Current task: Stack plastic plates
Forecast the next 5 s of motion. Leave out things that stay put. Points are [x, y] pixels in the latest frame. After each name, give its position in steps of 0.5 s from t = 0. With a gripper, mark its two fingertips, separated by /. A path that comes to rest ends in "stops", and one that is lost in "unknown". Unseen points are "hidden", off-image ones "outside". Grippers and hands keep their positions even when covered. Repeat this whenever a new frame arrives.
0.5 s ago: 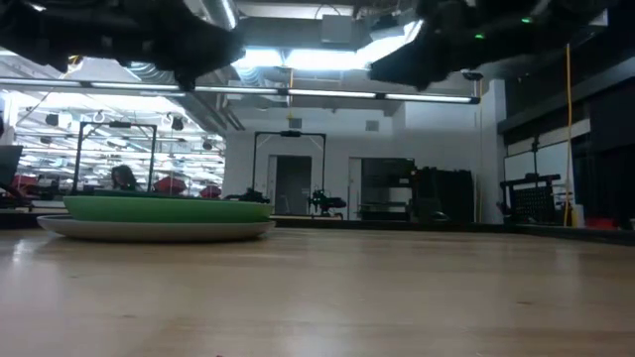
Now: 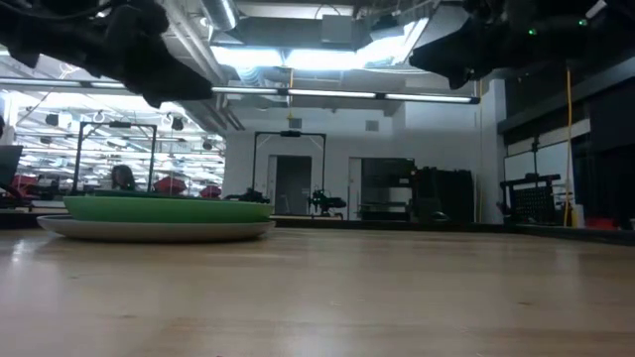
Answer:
robot's left gripper: [214, 92]/[213, 86] [191, 100]/[187, 94] [176, 98]/[175, 97] [156, 76]/[156, 76] [158, 83]/[158, 82] [161, 81]/[160, 81] [161, 81]/[160, 81] [161, 81]/[160, 81] [151, 73]/[151, 72] stops
robot's right gripper: [412, 51]/[408, 57] [430, 68]/[429, 69] [443, 98]/[443, 98] [469, 101]/[469, 102] [485, 105]/[485, 105] [491, 105]/[491, 105] stops

